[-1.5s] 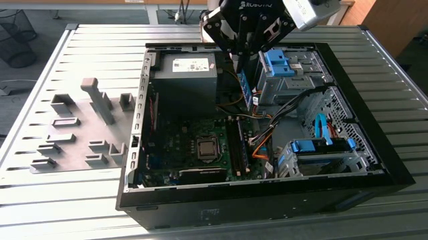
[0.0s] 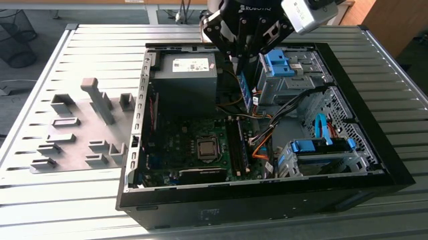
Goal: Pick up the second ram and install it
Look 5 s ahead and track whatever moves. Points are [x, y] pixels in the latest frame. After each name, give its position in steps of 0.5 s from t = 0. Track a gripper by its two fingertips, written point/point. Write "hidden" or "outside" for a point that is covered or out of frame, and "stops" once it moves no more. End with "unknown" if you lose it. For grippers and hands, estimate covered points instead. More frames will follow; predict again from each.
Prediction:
blue RAM stick: [241, 80] [241, 81] [241, 81] [241, 83] [241, 84] [241, 85] [241, 86] [240, 87] stops
gripper: [241, 76]/[238, 76] [240, 77]/[238, 77] [240, 78]/[238, 78] [240, 79]/[238, 79] [240, 80]/[237, 80] [240, 81]/[237, 81] [239, 82]/[237, 82] stops

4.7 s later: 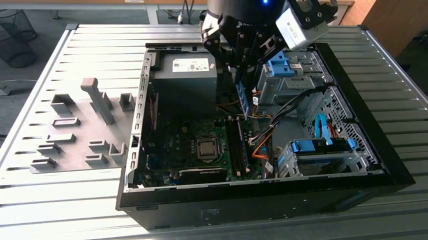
blue RAM stick: [239, 89] [239, 89] [239, 89] [239, 90] [239, 93] [239, 96] stops
gripper: [239, 85]/[237, 85] [239, 85]/[236, 85] [239, 85]/[236, 85] [239, 86]/[236, 86] [238, 88]/[236, 89] [238, 91]/[236, 91] stops

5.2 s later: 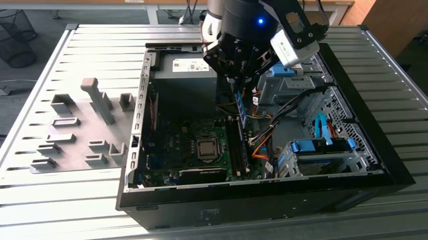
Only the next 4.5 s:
blue RAM stick: [238, 99] [238, 99] [238, 100] [238, 100] [238, 103] [238, 105] stops

